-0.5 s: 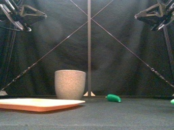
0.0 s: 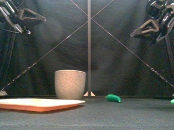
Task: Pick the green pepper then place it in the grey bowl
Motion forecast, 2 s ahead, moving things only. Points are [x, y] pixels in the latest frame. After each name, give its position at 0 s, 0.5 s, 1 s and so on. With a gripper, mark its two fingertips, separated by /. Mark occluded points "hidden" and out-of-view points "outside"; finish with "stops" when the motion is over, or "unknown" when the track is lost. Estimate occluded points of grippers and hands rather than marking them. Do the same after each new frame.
left gripper: [46, 20]/[46, 21] [46, 25]/[45, 26] [46, 25]/[45, 27] stops
right gripper: [131, 35]/[132, 36] [125, 67]/[120, 56] [123, 77]/[116, 70] [121, 88]/[112, 83] [119, 99]/[107, 97]

